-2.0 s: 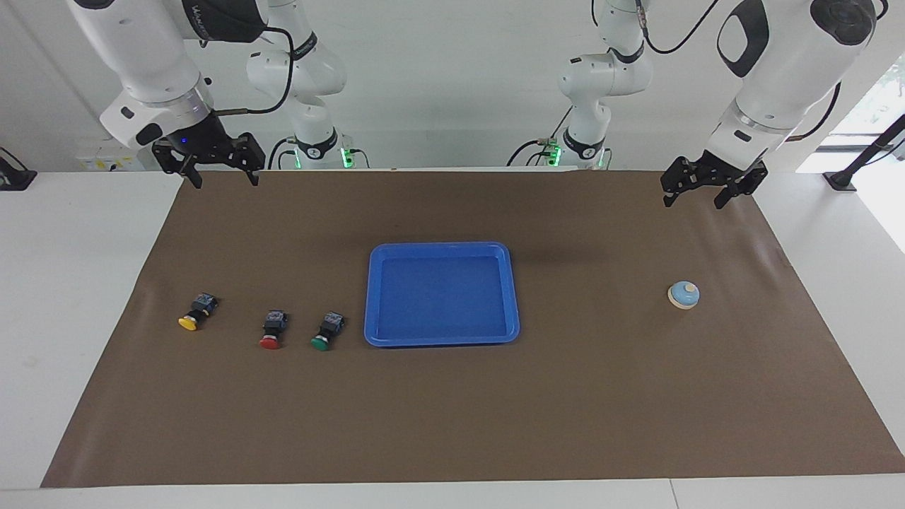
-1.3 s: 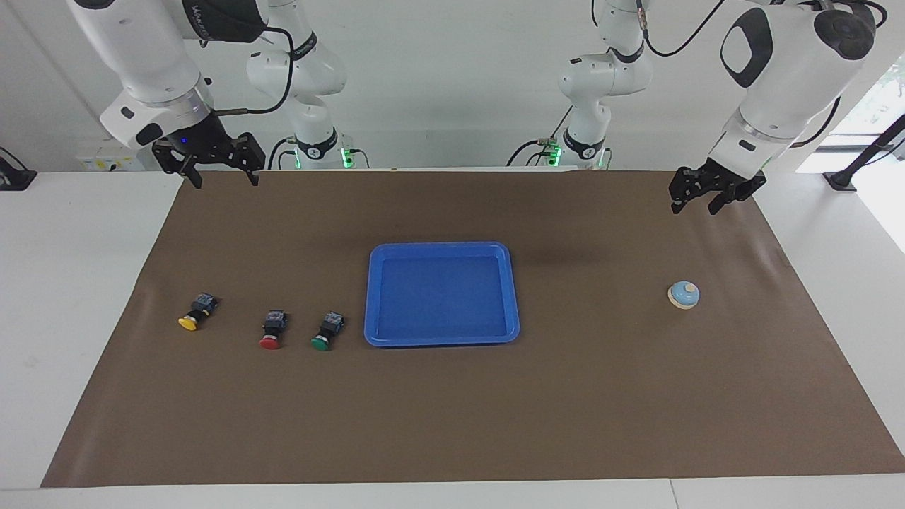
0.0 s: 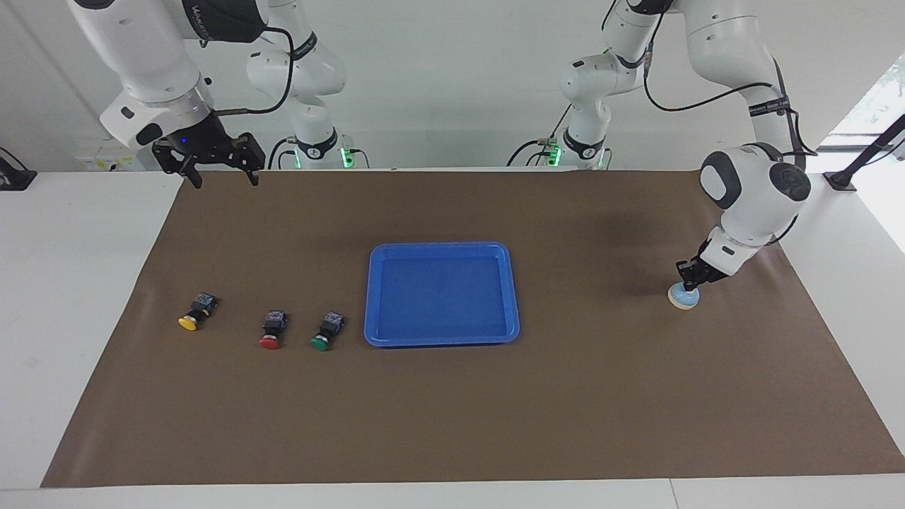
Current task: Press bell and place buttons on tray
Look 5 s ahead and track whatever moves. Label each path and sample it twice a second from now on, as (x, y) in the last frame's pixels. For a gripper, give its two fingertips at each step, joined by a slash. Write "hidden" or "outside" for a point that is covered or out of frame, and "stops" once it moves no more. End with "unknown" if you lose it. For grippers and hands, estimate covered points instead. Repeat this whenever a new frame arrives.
robot's left gripper: (694, 285)/(695, 285) (694, 281)/(702, 281) (693, 219)/(734, 217) (685, 205)/(728, 203) (680, 208)/(724, 207) (671, 211)/(715, 210) (673, 211)/(717, 209) (677, 209)/(722, 207) stops
robot's right gripper: (200, 182)/(252, 181) (200, 182)/(252, 181) (200, 182)/(252, 181) (200, 182)/(252, 181) (200, 183)/(252, 181) (200, 183)/(252, 181) (201, 181)/(253, 179) (205, 183)/(256, 181) (274, 242)/(318, 246) (306, 311)/(345, 318) (308, 322)/(346, 331)

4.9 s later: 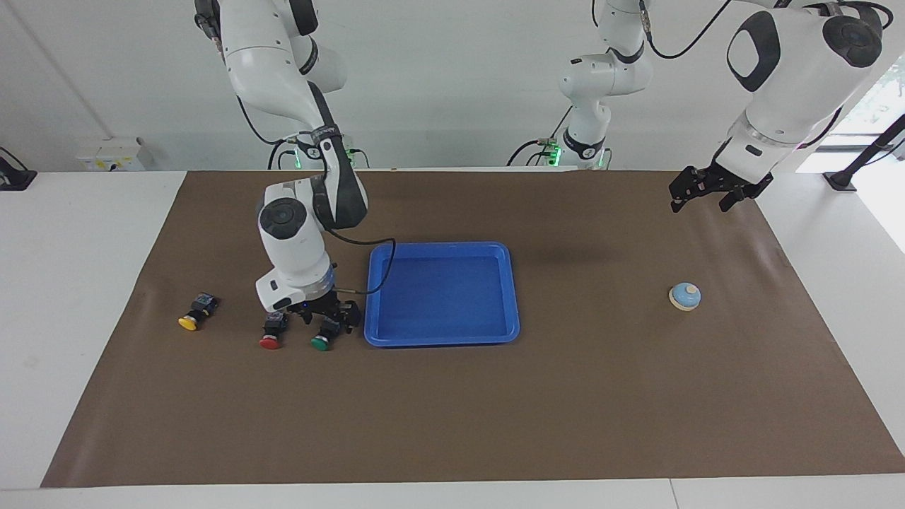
green push button: (327, 331) (327, 331) (329, 329) (392, 298) stops
red push button: (273, 329) (273, 329) (273, 329) (273, 329) (273, 329) (273, 329) (273, 329) (273, 329) (273, 329) (281, 326) (336, 303)
robot's right gripper: (309, 321)/(347, 330) (312, 322)/(343, 330) (327, 321)/(343, 326) (385, 291)/(403, 293) (391, 291)/(407, 292) (388, 289)/(411, 290) (348, 270)/(389, 277) (250, 309)/(292, 314) (253, 326)/(290, 331) (268, 329)/(285, 331) (319, 299)/(337, 301)

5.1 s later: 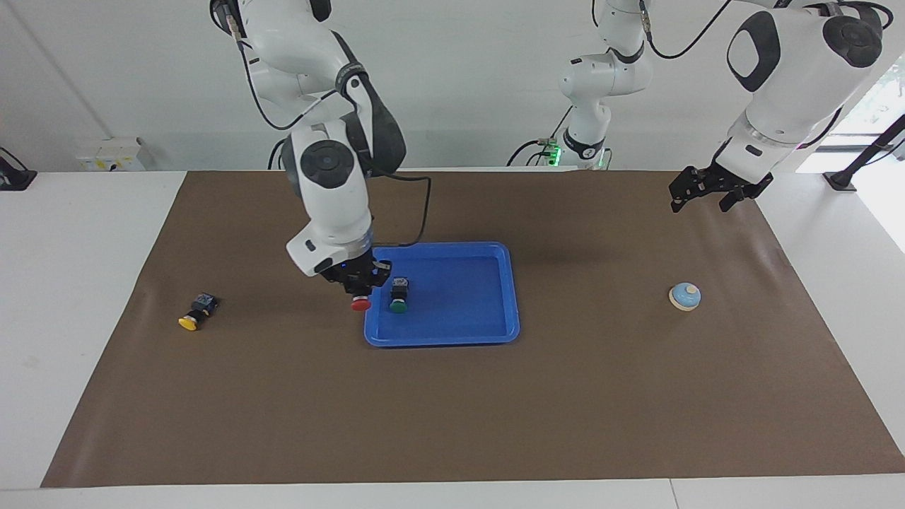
red push button: (361, 293) (432, 287) stops
yellow push button: (198, 312) (198, 312) (198, 312) (198, 312) (198, 312) (198, 312) (198, 312) (198, 313) (201, 313) (241, 304) (352, 286)
robot's right gripper: (349, 289)/(367, 291) (422, 283)/(439, 285) (427, 288)/(442, 291) (413, 279)/(446, 287) (328, 277)/(370, 289) (193, 292)/(237, 302) (162, 301)/(200, 312) (184, 305)/(219, 315) (197, 310)/(213, 314) (231, 299)/(251, 302) (347, 281)/(367, 284)

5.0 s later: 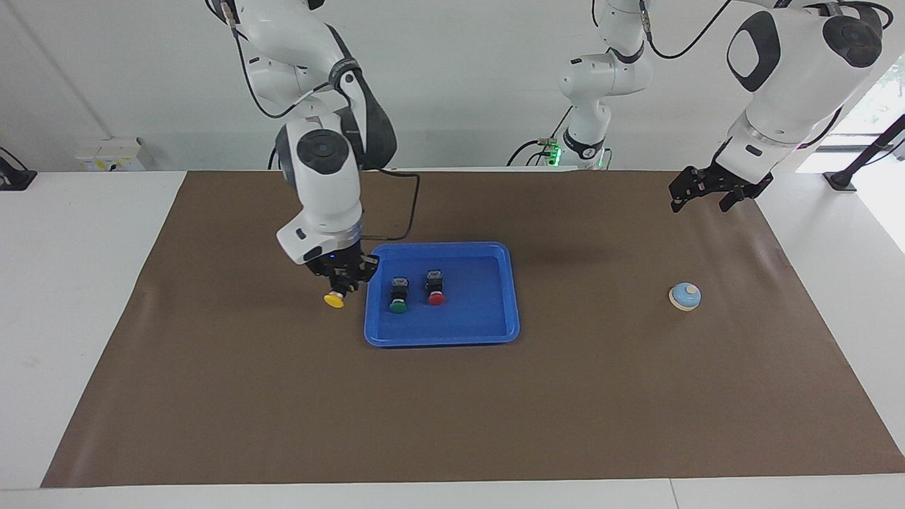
yellow push button: (341, 288) (419, 278) (461, 283) (472, 283) stops
robot's right gripper: (335, 284)/(355, 287) (439, 270)/(457, 272) (463, 285)/(480, 285) (461, 277)/(488, 278) (389, 267)/(431, 274) (259, 260)/(308, 261) (209, 181)/(262, 183) (211, 170)/(262, 171) (204, 170)/(254, 171) stops

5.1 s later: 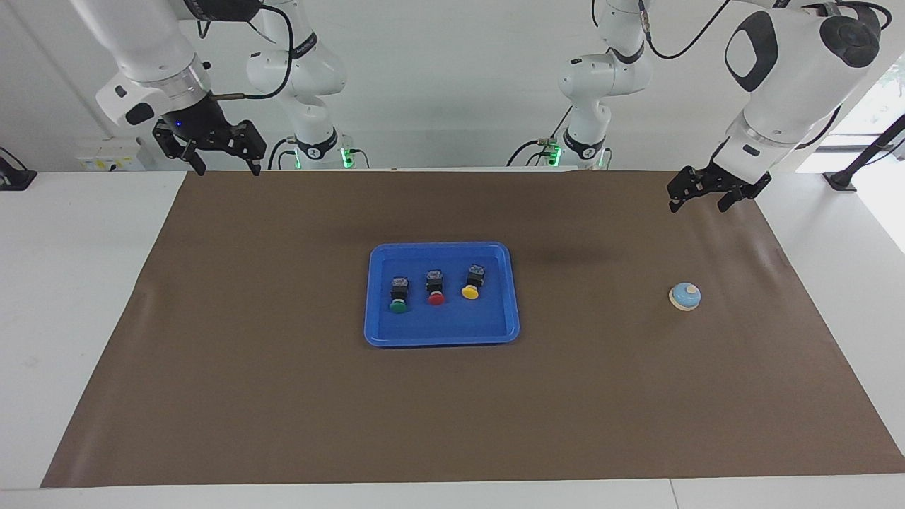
robot's left gripper: (679, 206)/(724, 204) (682, 208)/(727, 206) (696, 224)/(724, 222) (700, 265)/(700, 265) (698, 277)/(698, 277) (694, 287)/(701, 286) (691, 245)/(731, 244) (684, 205)/(728, 203) (675, 208)/(719, 207) stops

